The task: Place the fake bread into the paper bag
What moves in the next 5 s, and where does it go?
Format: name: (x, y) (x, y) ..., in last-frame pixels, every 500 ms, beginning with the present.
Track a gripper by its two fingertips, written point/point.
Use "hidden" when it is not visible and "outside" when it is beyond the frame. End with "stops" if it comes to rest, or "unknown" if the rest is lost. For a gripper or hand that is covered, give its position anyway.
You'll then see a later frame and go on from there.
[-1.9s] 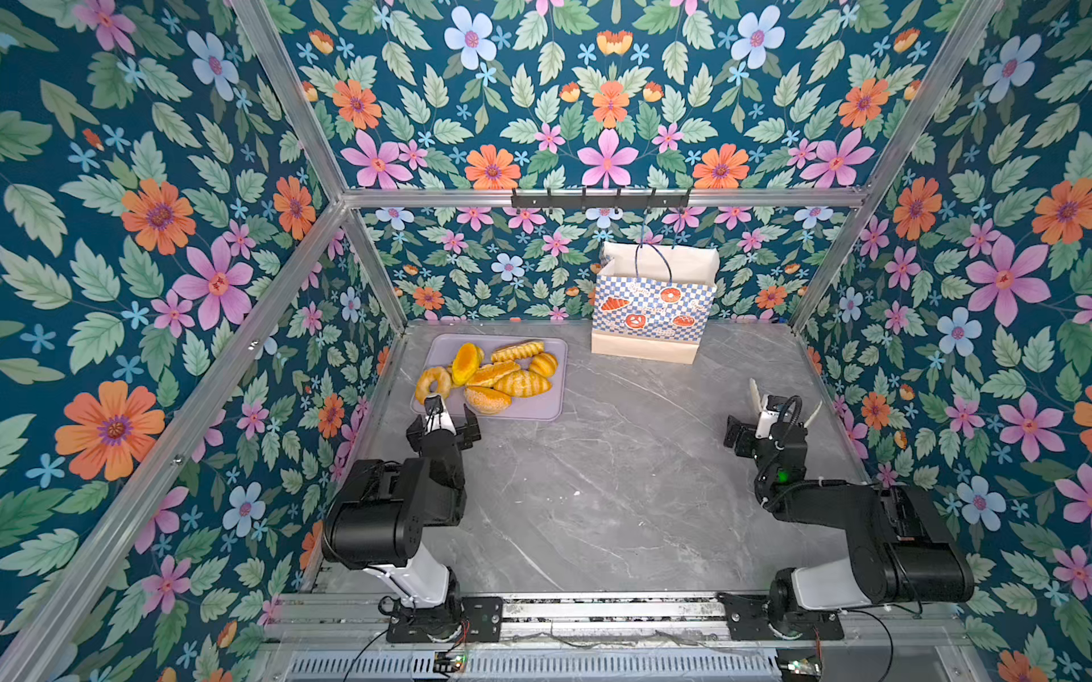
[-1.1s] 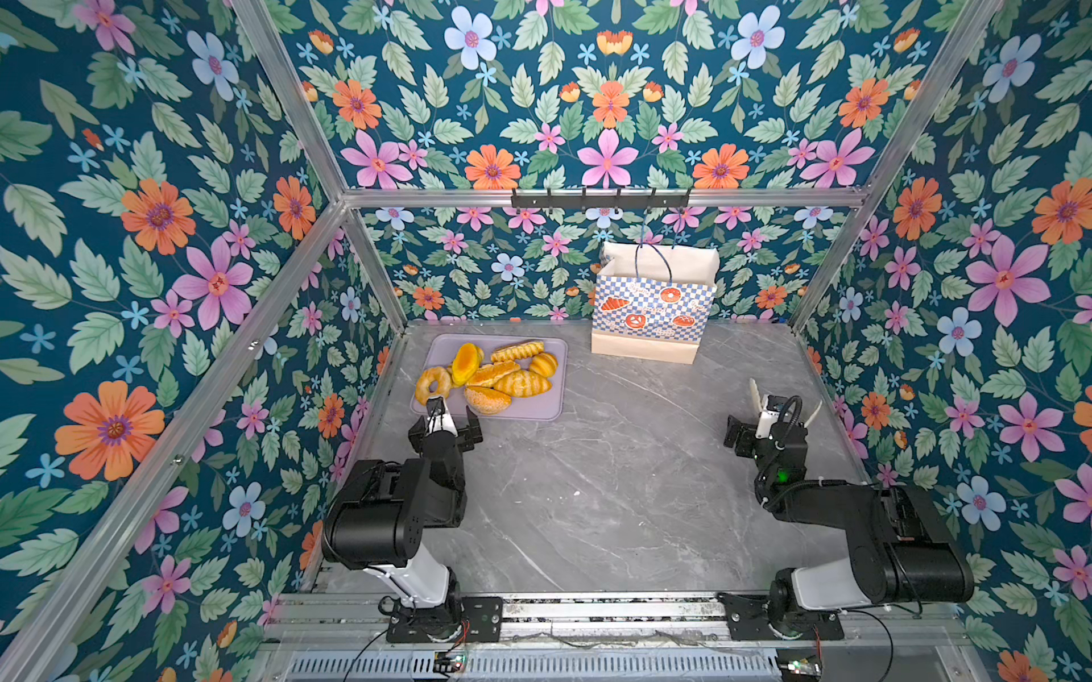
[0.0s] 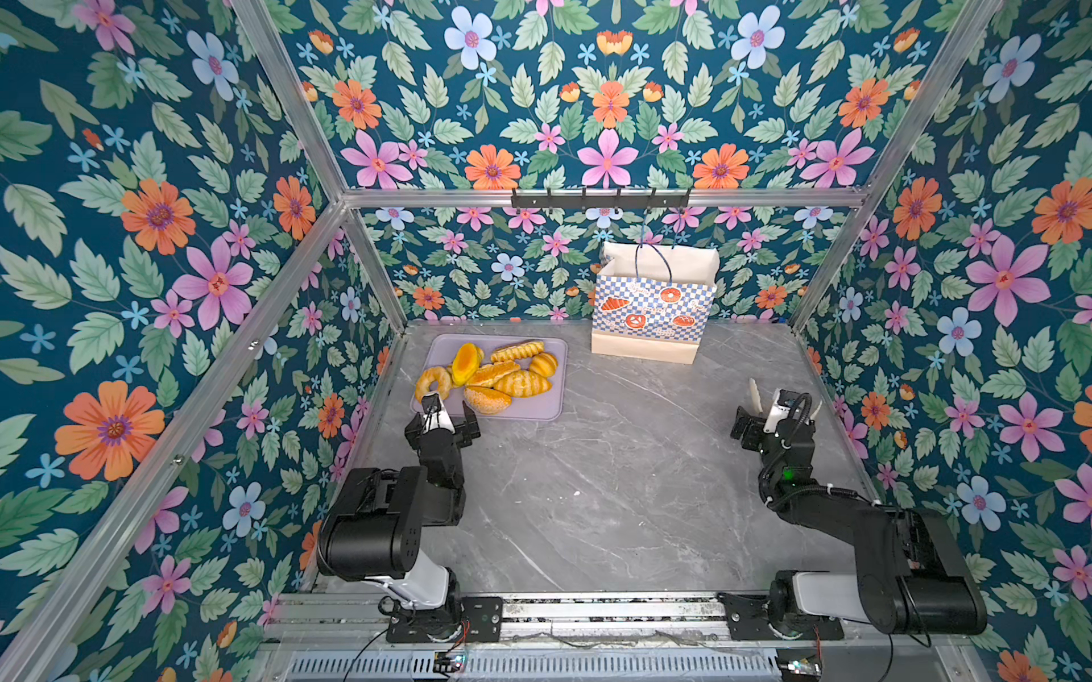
checkered paper bag: (652, 303) (652, 303) (652, 303) (652, 303) (652, 303) (652, 303) (652, 303) (653, 304) (659, 308) (661, 326) (656, 357)
left gripper: (416, 413)/(467, 402) (400, 412)/(453, 396) (384, 405)/(436, 384) (407, 395)/(447, 381) (489, 389)/(510, 393) (577, 369)/(585, 388) (614, 316)/(616, 338) (613, 311)/(613, 331) (603, 312)/(603, 331) (586, 316)/(587, 336) (558, 320)/(560, 345)
right gripper: (739, 409)/(788, 413) (753, 398)/(791, 413) (765, 401)/(784, 422) (742, 408)/(757, 426) (721, 377)/(736, 392) (727, 302)/(737, 319) (717, 269)/(726, 283) (712, 281)/(720, 289) (718, 284)/(724, 291) (721, 309)/(726, 316) (717, 355)/(721, 362)

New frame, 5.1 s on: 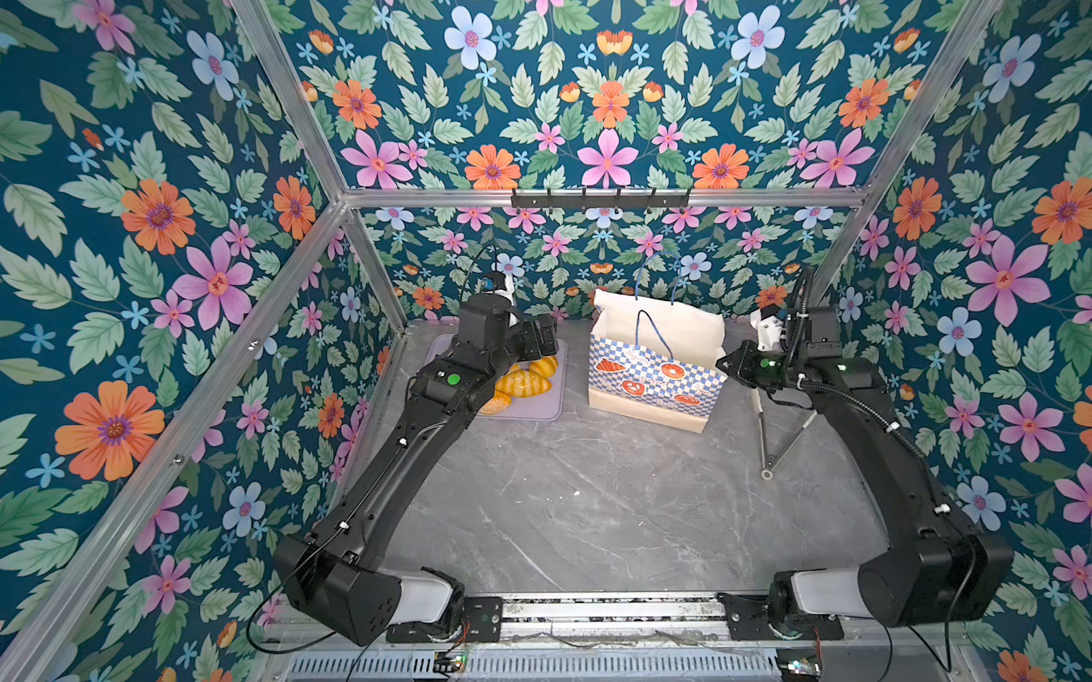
checkered paper bag: (655, 361) (642, 406) (633, 441) (631, 448) (631, 448) (631, 448) (628, 444) (614, 448) (585, 447) (549, 440) (531, 433)
left gripper: (555, 321)/(556, 346) (551, 321)/(550, 351) (566, 334)/(558, 365) (589, 361)/(572, 389) (599, 377)/(579, 403) (607, 390)/(583, 415) (604, 390)/(582, 416) (589, 394)/(573, 423) (546, 411)/(539, 443) (519, 421)/(517, 454) (519, 425)/(517, 457)
right gripper: (717, 361)/(720, 368) (712, 402)/(716, 409) (707, 425)/(715, 434) (707, 439)/(720, 454) (710, 480)/(727, 497) (709, 510)/(731, 529) (694, 496)/(715, 514) (671, 476)/(689, 493) (636, 454)/(652, 469) (594, 445)/(609, 457) (587, 442)/(604, 454)

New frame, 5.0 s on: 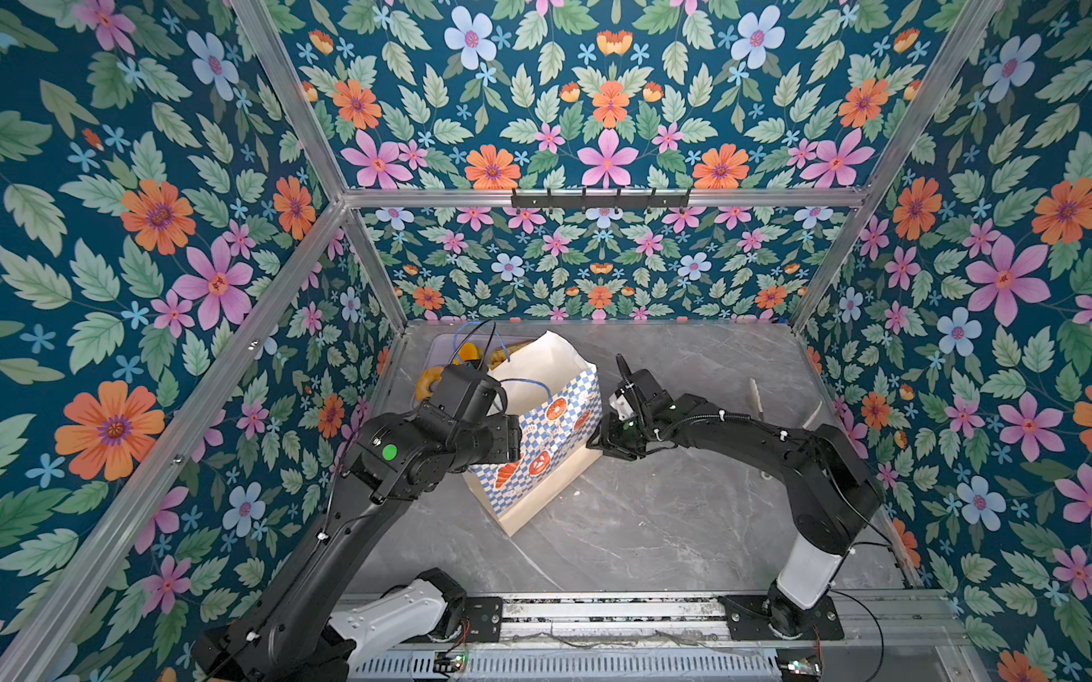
checkered paper bag: (531, 433) (534, 438) (536, 440) (532, 442) (537, 445) (543, 447) (543, 447) (531, 452) (511, 460) (494, 453) (491, 450)
left gripper: (519, 425)/(517, 457) (538, 427)/(530, 461) (547, 425)/(536, 458) (564, 431)/(549, 460) (548, 425)/(533, 458) (523, 415)/(511, 450) (520, 411)/(512, 443) (508, 414)/(504, 446) (491, 423)/(490, 456) (476, 424)/(477, 459) (477, 420)/(478, 455)
right gripper: (587, 442)/(604, 454) (609, 439)/(627, 451) (605, 441)/(624, 453) (595, 439)/(614, 451) (607, 430)/(627, 442) (624, 415)/(646, 429) (632, 401)/(654, 414) (621, 388)/(643, 400) (599, 375)/(619, 387) (578, 375)/(595, 386) (564, 385)/(577, 394)

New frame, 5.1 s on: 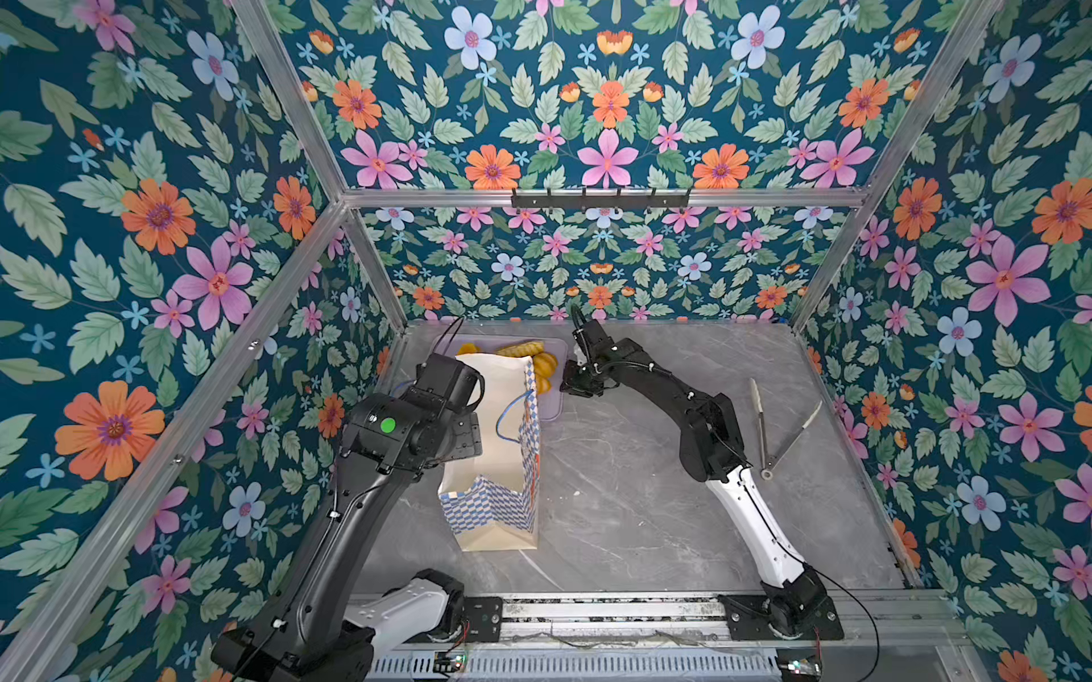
checkered paper bag: (491, 450) (491, 450) (491, 450) (491, 450) (491, 450) (491, 450) (492, 450) (493, 450) (500, 445) (517, 431) (526, 436)
lilac tray: (491, 377) (491, 377) (491, 377) (524, 372) (584, 377) (628, 382) (649, 377) stops
ring-shaped bread: hidden (433, 385) (433, 385) hidden (529, 375) (572, 380) (593, 373) stops
orange bread slice: (466, 361) (466, 361) (466, 361) (503, 355) (560, 358) (606, 365) (627, 358) stops
long ridged bread: (517, 351) (517, 351) (517, 351) (553, 348) (611, 355) (657, 361) (678, 358) stops
striped croissant: (522, 384) (522, 384) (522, 384) (556, 380) (614, 389) (659, 396) (679, 390) stops
oval sugared bread: hidden hidden hidden (522, 394) (578, 397) (623, 404) (642, 397) stops
small baguette: hidden hidden hidden (527, 368) (585, 373) (630, 379) (650, 373) stops
small round bun: (543, 365) (543, 365) (543, 365) (577, 363) (635, 372) (682, 380) (702, 376) stops
left gripper: (478, 419)/(479, 454) (457, 413)/(464, 447) (449, 406)/(456, 440) (449, 406)/(456, 440) (454, 396)/(462, 431) (469, 406)/(476, 442) (473, 412)/(477, 446) (473, 425)/(474, 454) (479, 425)/(480, 452) (491, 413)/(495, 438) (490, 402)/(497, 431)
right gripper: (561, 387)/(573, 396) (558, 389)/(568, 397) (555, 389)/(565, 397) (585, 387)/(595, 396) (645, 396)/(655, 404) (693, 406)/(703, 414) (714, 401)/(725, 410) (716, 392)/(731, 406) (723, 394)/(743, 410) (735, 407)/(758, 425) (737, 407)/(759, 425)

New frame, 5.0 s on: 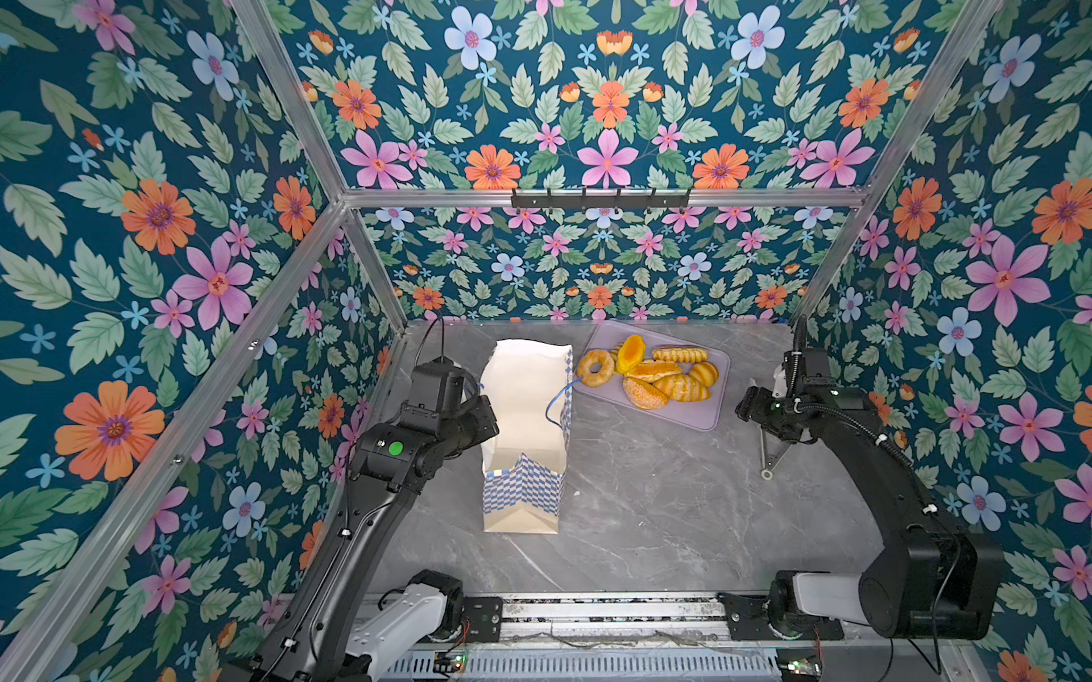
metal tongs: (778, 428) (778, 428) (778, 428) (778, 428) (778, 428) (778, 428) (778, 428) (777, 428) (775, 428) (772, 421) (762, 405)
left gripper: (490, 402)/(497, 431) (502, 407)/(502, 430) (490, 376)/(492, 401) (478, 344)/(482, 373) (466, 312)/(473, 344) (471, 329)/(473, 361) (478, 350)/(476, 380) (482, 357)/(478, 386) stops
right gripper: (737, 407)/(759, 425) (734, 409)/(758, 426) (743, 418)/(768, 438) (753, 427)/(779, 449) (763, 436)/(790, 460) (756, 433)/(790, 457) (747, 429)/(789, 453) (745, 431)/(788, 456) (748, 431)/(787, 454) (755, 429)/(783, 447) (748, 418)/(773, 433)

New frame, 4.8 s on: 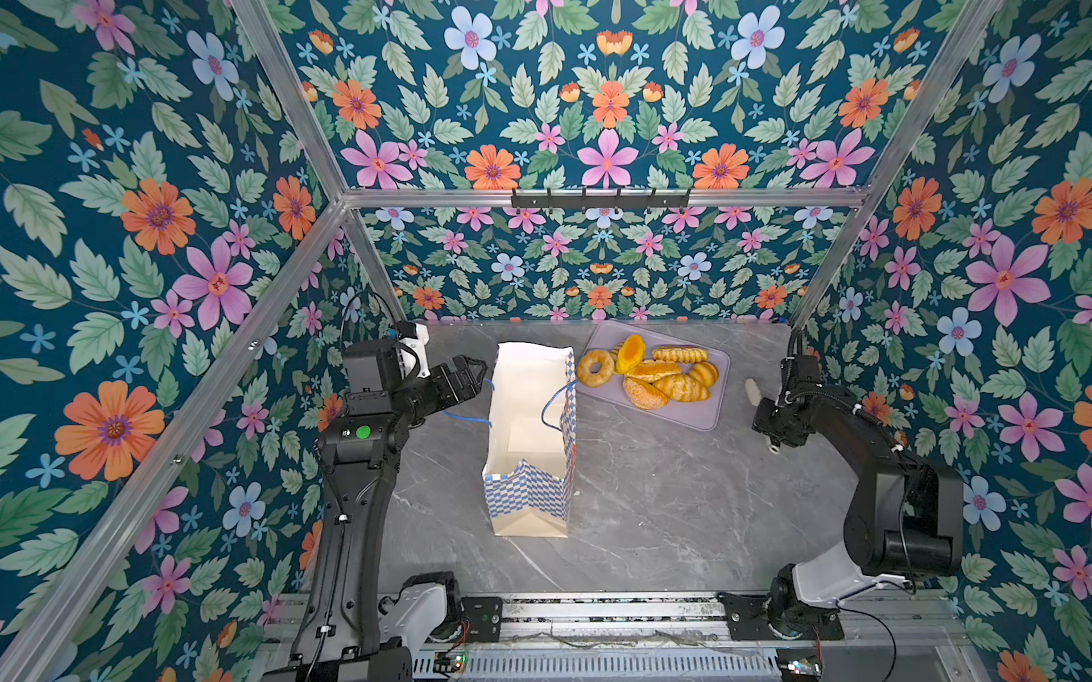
metal tongs: (771, 414) (747, 392) (712, 387) (693, 384) (685, 381) (678, 372) (672, 367) (665, 366) (659, 365) stops
left gripper: (485, 361)/(478, 392) (479, 365)/(474, 397) (497, 380)/(492, 412) (483, 395)/(483, 430) (493, 413)/(493, 441) (503, 411)/(502, 434) stops
right gripper: (756, 425)/(780, 440) (737, 409)/(763, 423) (705, 402)/(730, 411) (685, 398)/(711, 403) (676, 393)/(702, 396) (670, 381)/(694, 384) (663, 376)/(687, 378) (657, 375)/(681, 376) (650, 373)/(674, 375) stops

